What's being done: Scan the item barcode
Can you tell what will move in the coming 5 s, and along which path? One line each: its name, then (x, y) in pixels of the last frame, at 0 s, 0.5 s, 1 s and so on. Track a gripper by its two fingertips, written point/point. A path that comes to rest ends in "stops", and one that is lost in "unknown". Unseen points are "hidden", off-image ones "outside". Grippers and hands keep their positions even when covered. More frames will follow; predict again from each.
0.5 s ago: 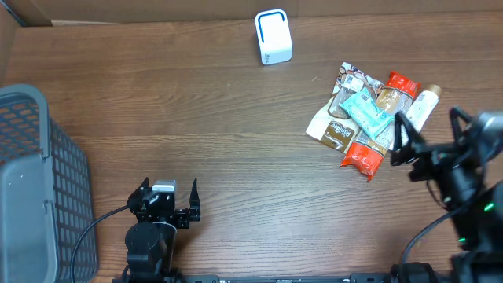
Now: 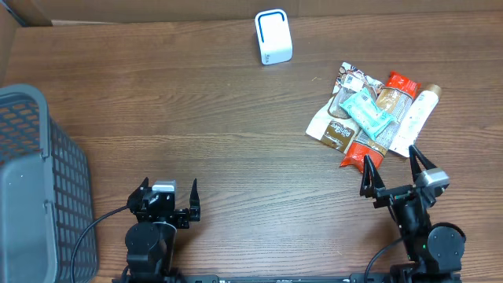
robot's right gripper: (366, 156)/(408, 146) (359, 165)/(398, 156) stops

